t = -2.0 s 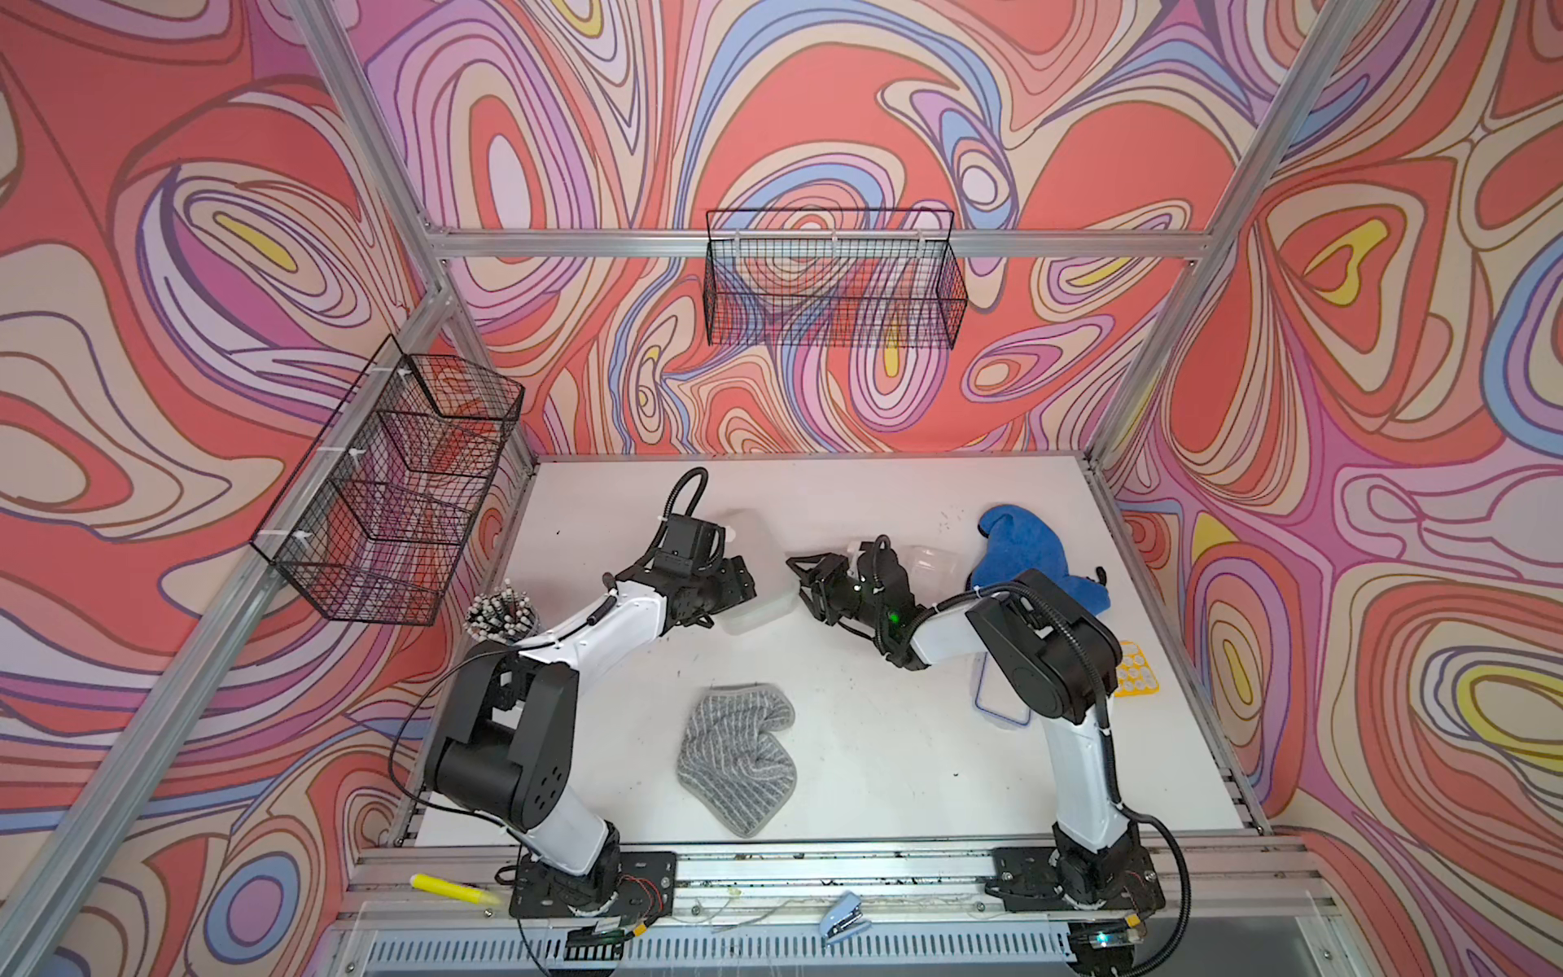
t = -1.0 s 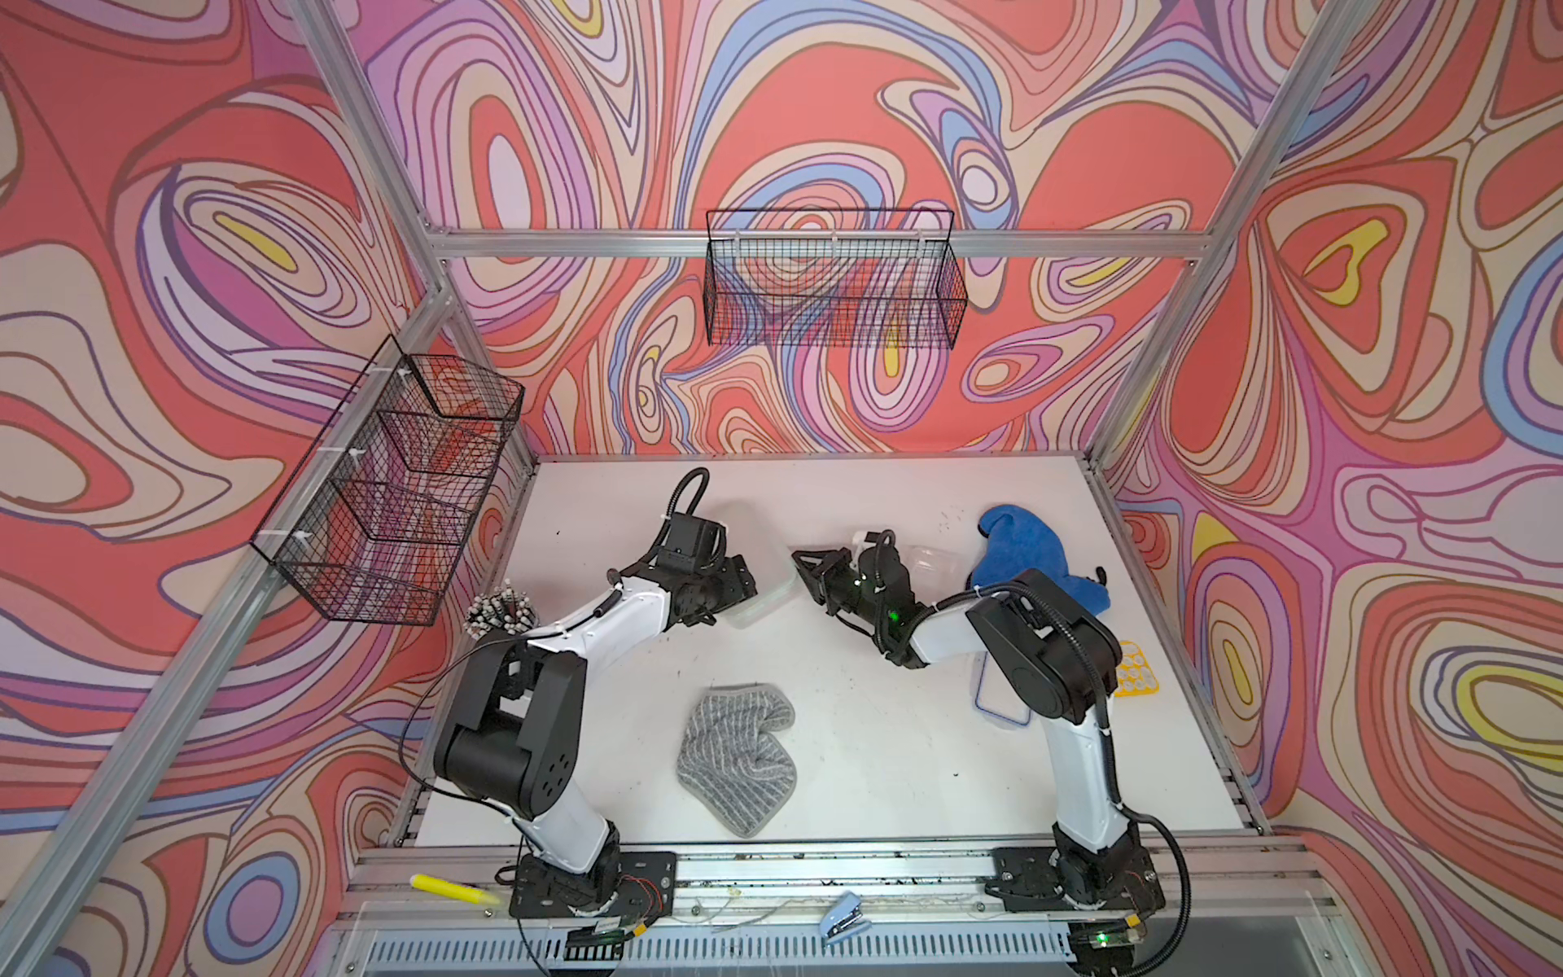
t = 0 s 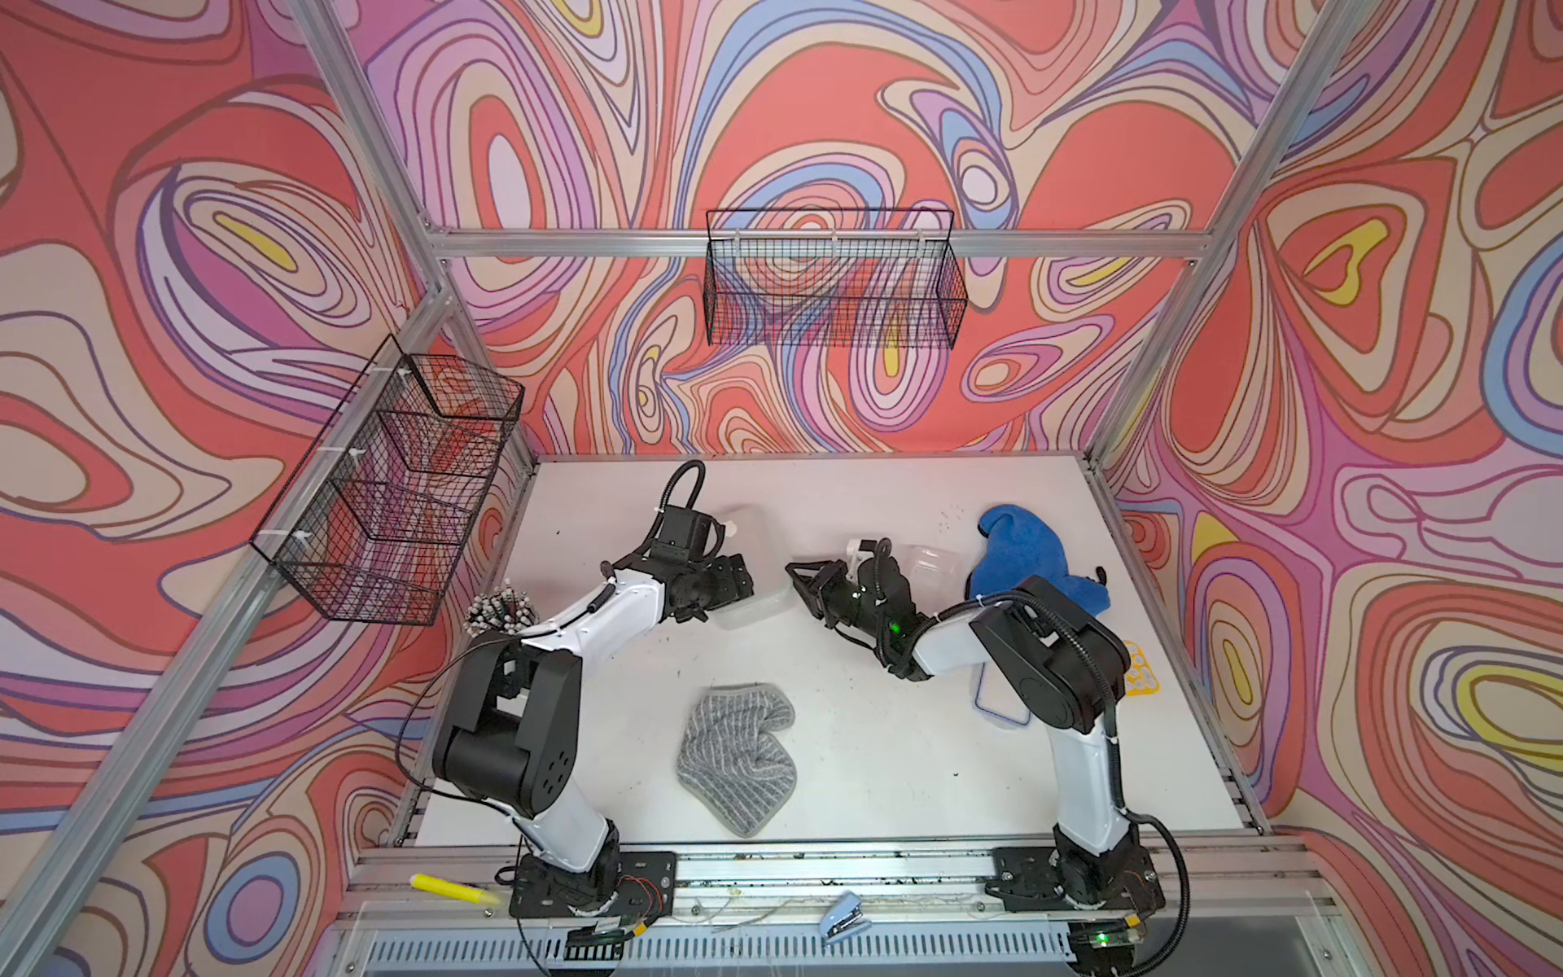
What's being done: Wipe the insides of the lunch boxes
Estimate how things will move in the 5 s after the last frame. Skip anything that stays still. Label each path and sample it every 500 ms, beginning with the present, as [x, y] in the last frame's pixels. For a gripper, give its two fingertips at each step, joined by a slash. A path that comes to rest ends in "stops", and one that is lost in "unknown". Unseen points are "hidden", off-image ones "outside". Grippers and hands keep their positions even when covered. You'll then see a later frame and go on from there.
robot's right gripper: [787, 567]/[790, 577] [790, 573]/[794, 582] [782, 570]/[790, 585] [784, 602]/[793, 617] [802, 583]/[813, 598] [763, 561]/[763, 561] [759, 577]/[759, 577] stops

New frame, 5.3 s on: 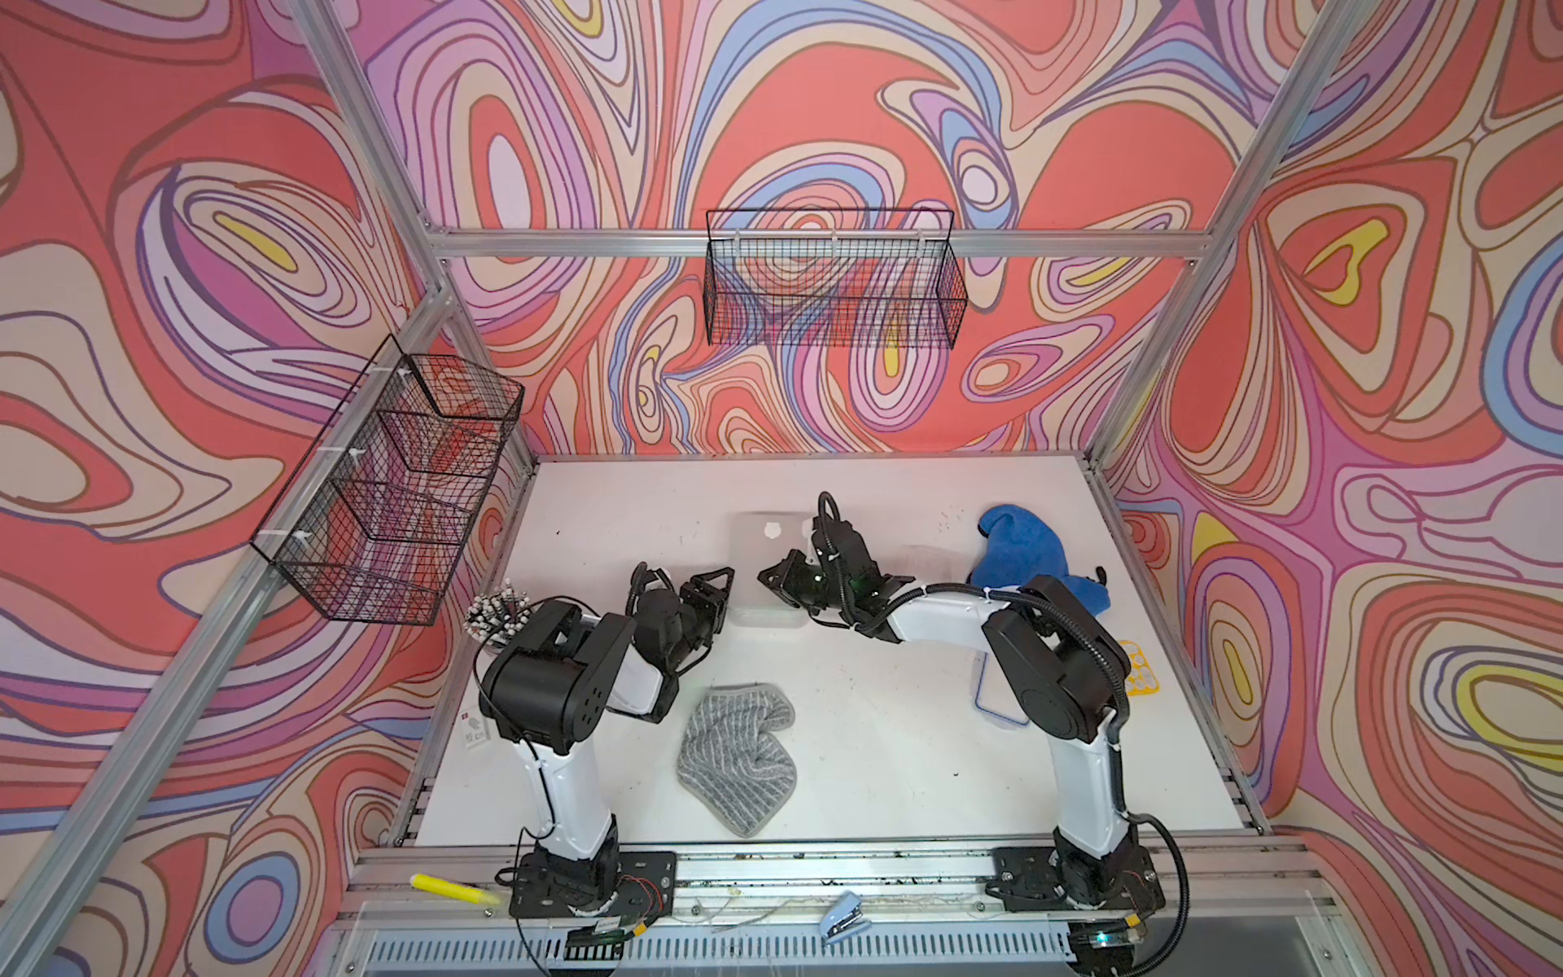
robot's left gripper: [730, 590]/[733, 571] [727, 588]/[730, 576] [726, 584]/[727, 573] [721, 586]/[723, 576] [721, 583]/[722, 582] [717, 590]/[727, 571] [713, 555]/[737, 531] [722, 507]/[756, 492] [738, 495]/[771, 487] [757, 510]/[784, 506] [768, 515]/[785, 513]
robot's right gripper: [760, 577]/[760, 577] [759, 576]/[759, 576] [758, 573]/[758, 573] [758, 575]/[758, 575] [761, 581]/[761, 581] [758, 579]/[759, 580] [757, 577]/[775, 586] [785, 599]/[807, 608] [788, 613]/[812, 626] stops

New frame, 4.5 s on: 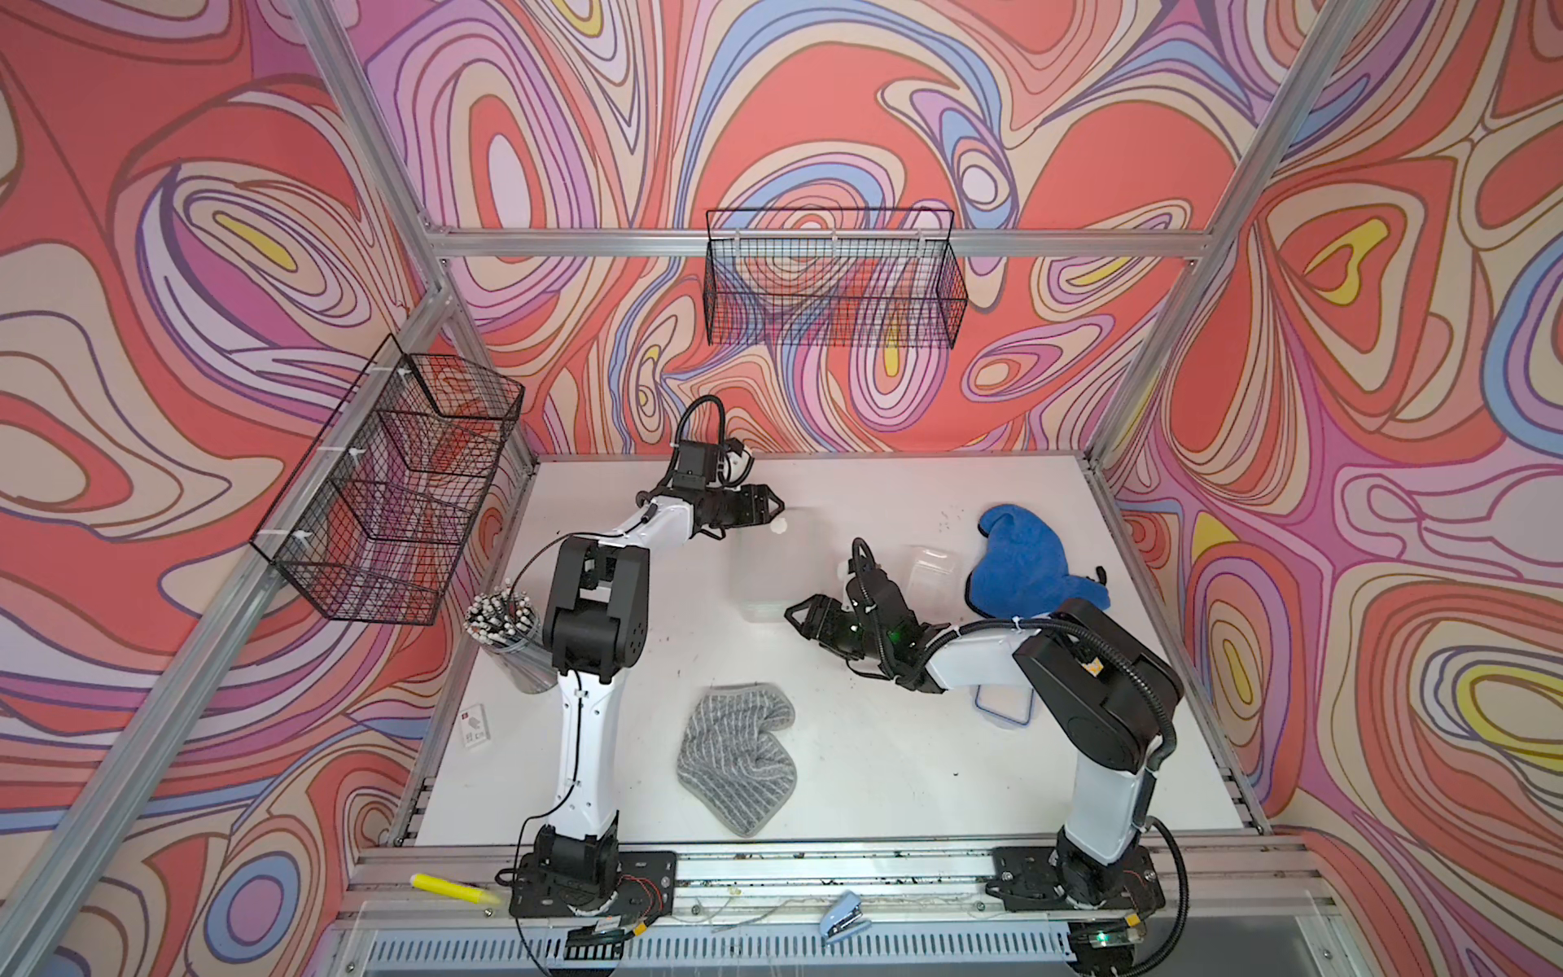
large translucent lid: [784, 554] [792, 553] [800, 551] [806, 550] [803, 550] [790, 561] [782, 571] [776, 580] stops
robot's left gripper: [757, 510]/[784, 506] [768, 515]/[785, 513] [759, 518]/[780, 515] [762, 498]/[785, 495] [779, 507]/[798, 504] [768, 517]/[783, 515] [740, 530]/[757, 526] [718, 554]/[739, 548] [709, 527]/[734, 520] [725, 534]/[754, 528] [730, 546]/[754, 542]
robot's right gripper: [787, 612]/[811, 626] [795, 606]/[817, 621] [808, 596]/[830, 612] [828, 580]/[849, 598] [819, 580]/[840, 597] [815, 582]/[833, 596] [807, 574]/[825, 589] [796, 560]/[814, 576] [820, 546]/[845, 566] [818, 594]/[840, 611] [800, 600]/[820, 615]

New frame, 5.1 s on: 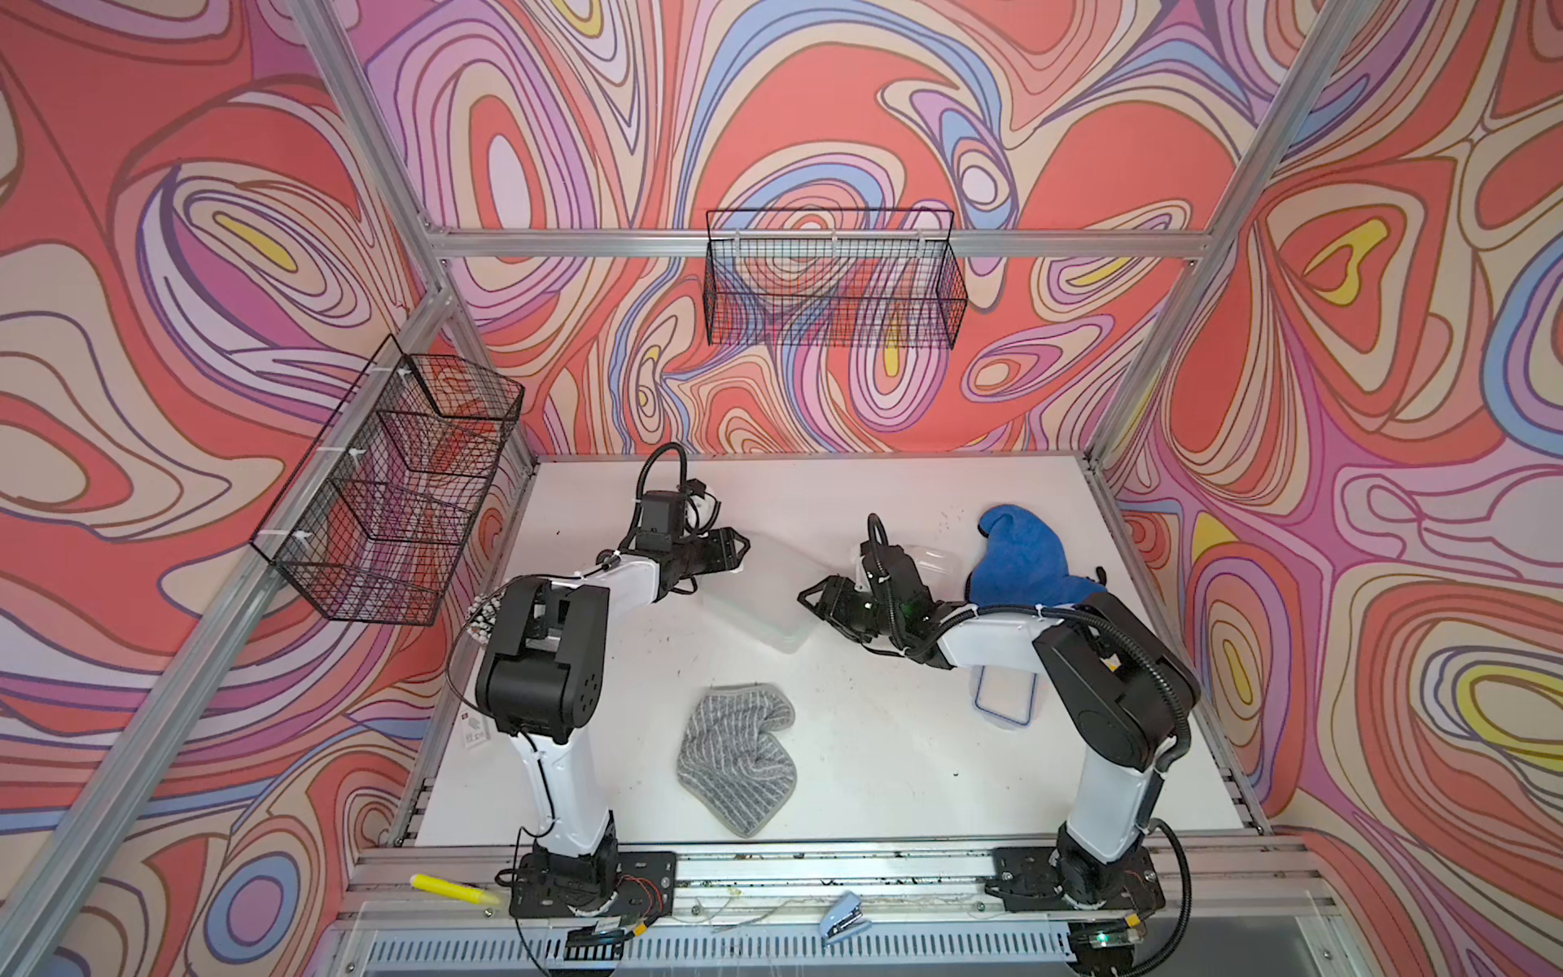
large clear lunch box: [769, 596] [756, 598] [745, 598] stops
large translucent lid: [769, 584] [755, 584] [742, 586] [744, 586] [746, 586] [747, 586] [747, 586] [744, 586] stops
robot's left gripper: [727, 549]/[751, 546] [699, 573]/[725, 566] [677, 593]/[710, 579] [665, 579]/[704, 563] [690, 590]/[728, 578] [681, 592]/[721, 579] [685, 589]/[725, 576] [687, 596]/[726, 584] [675, 599]/[718, 587] [658, 609]/[703, 592] [676, 612]/[713, 596]
robot's right gripper: [799, 597]/[819, 612] [789, 580]/[807, 592] [771, 558]/[791, 573] [787, 567]/[806, 587] [795, 569]/[811, 592] [800, 565]/[815, 588] [794, 577]/[809, 601] [794, 571]/[804, 591] [785, 564]/[795, 587] [785, 570]/[796, 592] [777, 558]/[786, 579]

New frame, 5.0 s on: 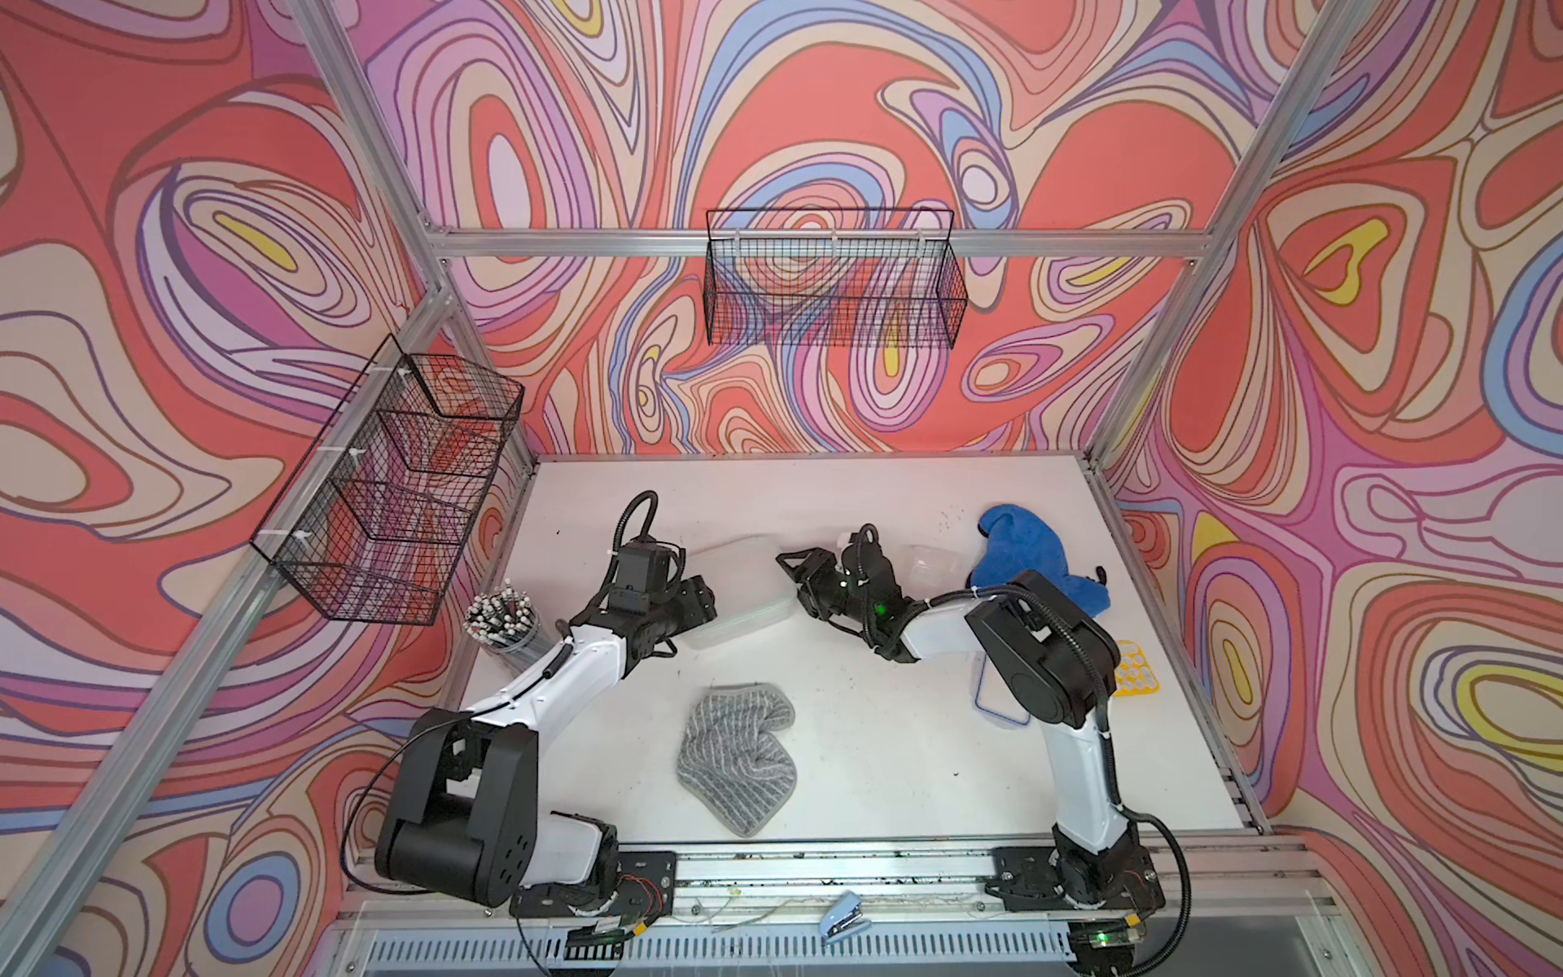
robot's left gripper: [676, 612]/[713, 596] [662, 617]/[706, 597] [665, 612]/[708, 593] [671, 615]/[711, 596] [670, 614]/[710, 595] [671, 613]/[712, 594] [674, 612]/[717, 595] [672, 598]/[715, 582] [676, 597]/[719, 581] [679, 592]/[721, 576] [686, 583]/[726, 565]

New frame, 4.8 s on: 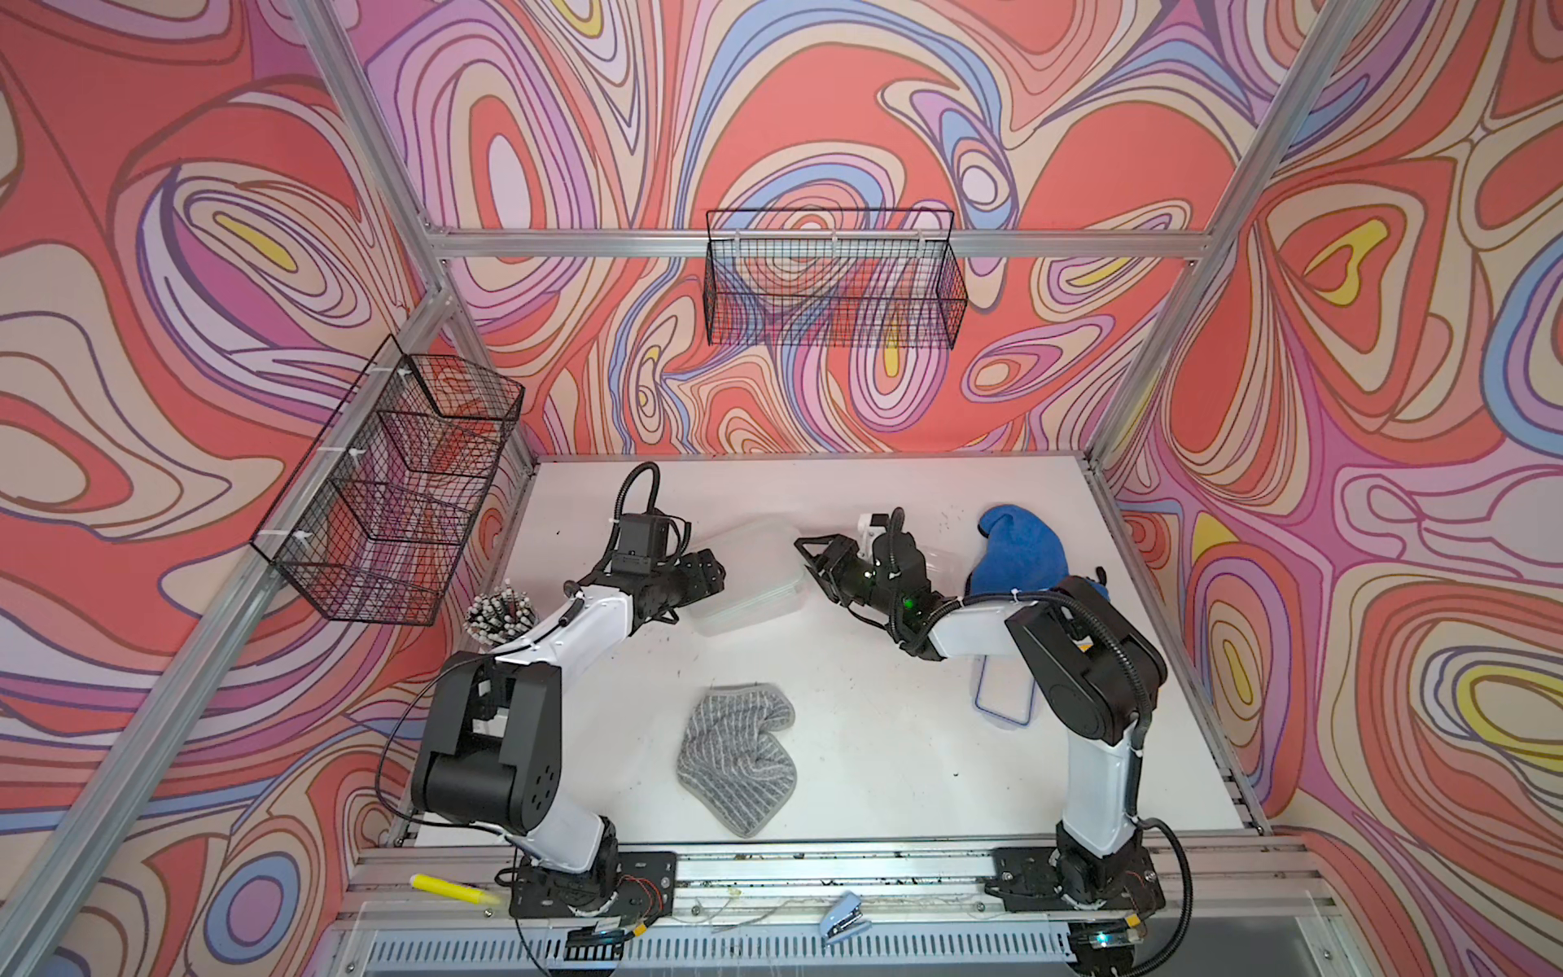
large translucent lid: [742, 562] [745, 556] [745, 552] [745, 548] [737, 541] [727, 550] [782, 548] [843, 630] [867, 669] [882, 679] [889, 684]
robot's left gripper: [683, 588]/[724, 572] [688, 580]/[725, 559] [687, 579]/[722, 554] [683, 570]/[719, 544] [655, 574]/[695, 544] [627, 597]/[668, 561] [623, 604]/[667, 570] [634, 603]/[679, 573] [624, 605]/[673, 575] stops
robot's right gripper: [796, 542]/[805, 560] [788, 534]/[795, 550] [771, 533]/[778, 542] [780, 532]/[782, 534] [761, 526]/[763, 528] [736, 534]/[740, 534] [793, 535]/[797, 534] [840, 620]/[845, 618] [849, 696]/[853, 693] [845, 726]/[863, 714] [799, 735]/[828, 706]

